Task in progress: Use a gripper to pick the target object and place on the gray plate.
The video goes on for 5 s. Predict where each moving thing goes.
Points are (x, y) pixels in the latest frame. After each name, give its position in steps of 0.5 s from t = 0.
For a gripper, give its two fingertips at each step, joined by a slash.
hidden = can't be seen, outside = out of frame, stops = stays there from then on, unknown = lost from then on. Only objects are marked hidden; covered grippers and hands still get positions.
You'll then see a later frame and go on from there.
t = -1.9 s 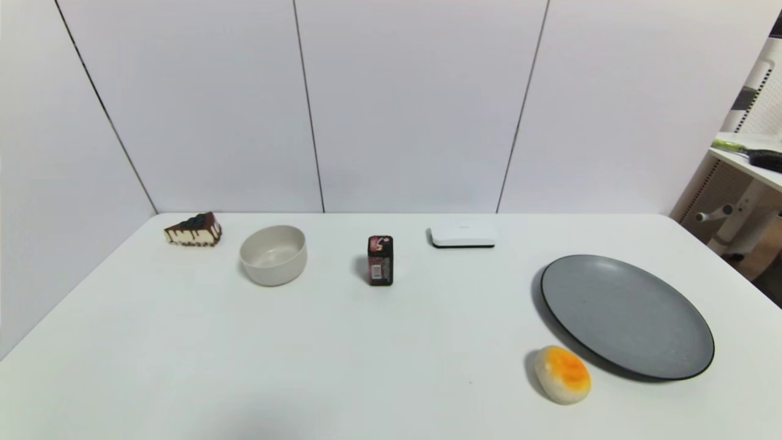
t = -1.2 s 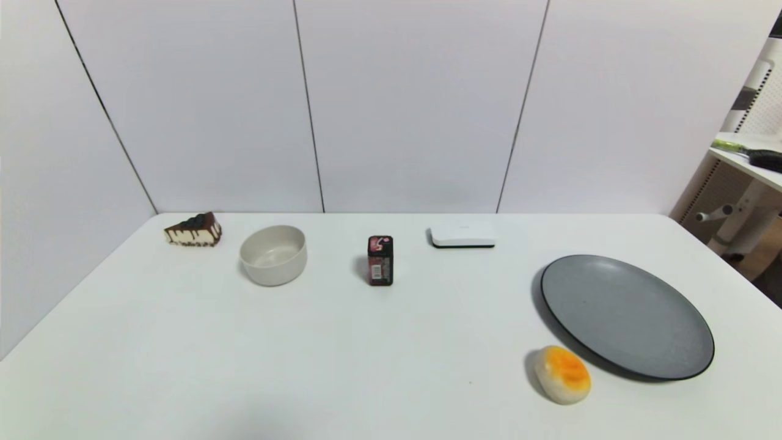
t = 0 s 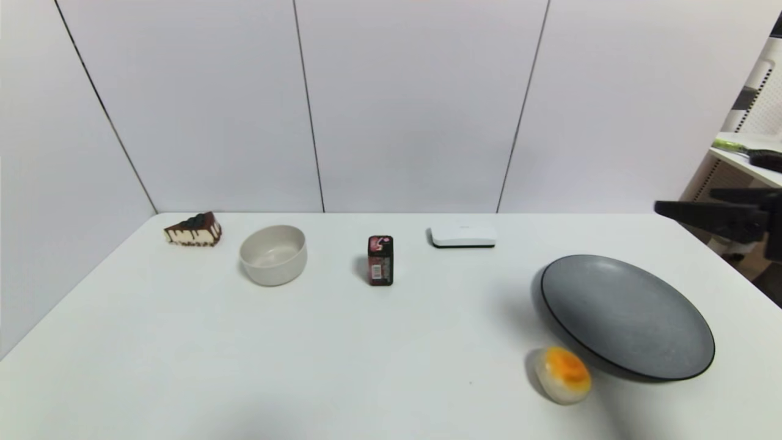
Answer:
robot's right gripper: (676, 207)/(733, 194) (549, 213)/(569, 184) (507, 223)/(510, 187) (480, 217)/(484, 185) (468, 227)/(472, 197) (465, 236)/(469, 207) (465, 241)/(470, 211) (466, 249)/(470, 219) (464, 249)/(468, 219) (465, 243)/(468, 224) (466, 242)/(469, 223)

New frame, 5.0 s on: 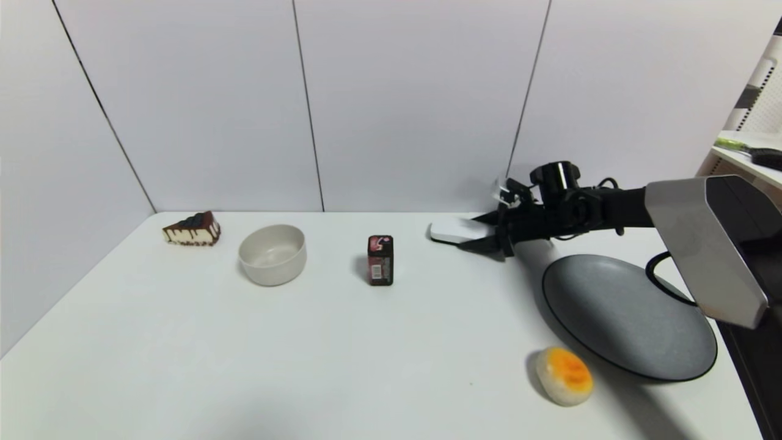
flat white box: (462, 231) (488, 231) (524, 229) (575, 223) (615, 224) (624, 244) (634, 264) (628, 270) (621, 280) (618, 288) (618, 288)
robot's right gripper: (466, 242)/(469, 223) (482, 231)/(484, 213) (511, 213)/(514, 195) (555, 198)/(558, 180) (629, 211)/(635, 194) (651, 239)/(657, 219) (642, 263)/(641, 237) (633, 269)/(630, 243) (629, 274)/(625, 243) (634, 276)/(629, 238) (691, 265)/(685, 227)

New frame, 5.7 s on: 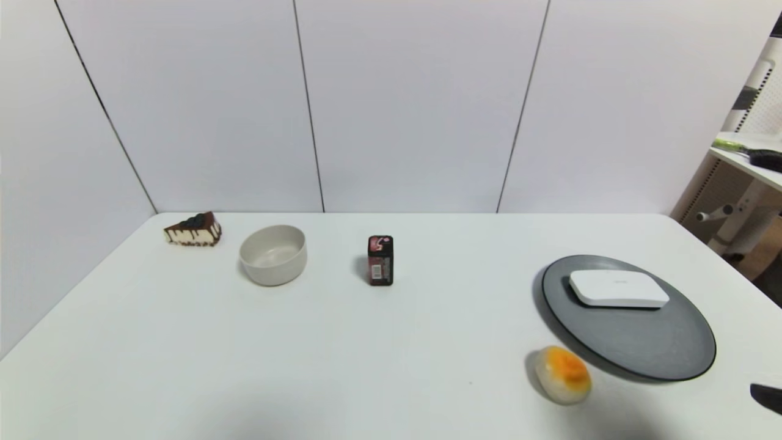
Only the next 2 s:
robot's right gripper: (776, 383)/outside (777, 438)/outside outside stops

